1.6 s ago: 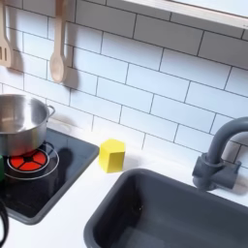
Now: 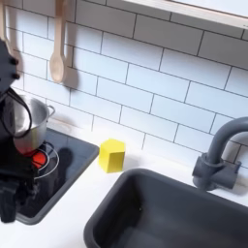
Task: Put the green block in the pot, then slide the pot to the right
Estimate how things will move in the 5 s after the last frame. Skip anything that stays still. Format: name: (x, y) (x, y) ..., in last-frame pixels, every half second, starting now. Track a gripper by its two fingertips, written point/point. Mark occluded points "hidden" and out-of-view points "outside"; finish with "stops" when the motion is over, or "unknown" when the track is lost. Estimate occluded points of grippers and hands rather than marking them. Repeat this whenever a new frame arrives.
black robot gripper: (9, 222)/(0, 207) (5, 197)/(0, 184) (2, 172)/(0, 160) (0, 164)/(0, 154) (0, 169)/(0, 158) (0, 175)/(0, 165) (0, 180)/(0, 169) (0, 184)/(0, 173) (2, 189)/(0, 178) (3, 189)/(0, 179) (5, 188)/(0, 180)

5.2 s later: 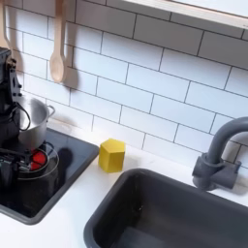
green block: hidden hidden (0, 115) (0, 105) (1, 103) (3, 106) (7, 122) (13, 126) (13, 126) (12, 127) (14, 134)
silver pot: (14, 125) (14, 125) (14, 125) (14, 125) (14, 125) (14, 125) (14, 125) (14, 125) (14, 125) (15, 126) (23, 130)
black robot gripper: (5, 188)/(0, 181) (6, 157)/(0, 150) (10, 126)/(0, 119) (12, 115)/(0, 108) (14, 112)/(0, 106) (17, 115)/(0, 109) (22, 118)/(0, 111) (26, 119)/(0, 111) (31, 129)/(0, 121) (28, 133)/(0, 124) (31, 142)/(0, 133)

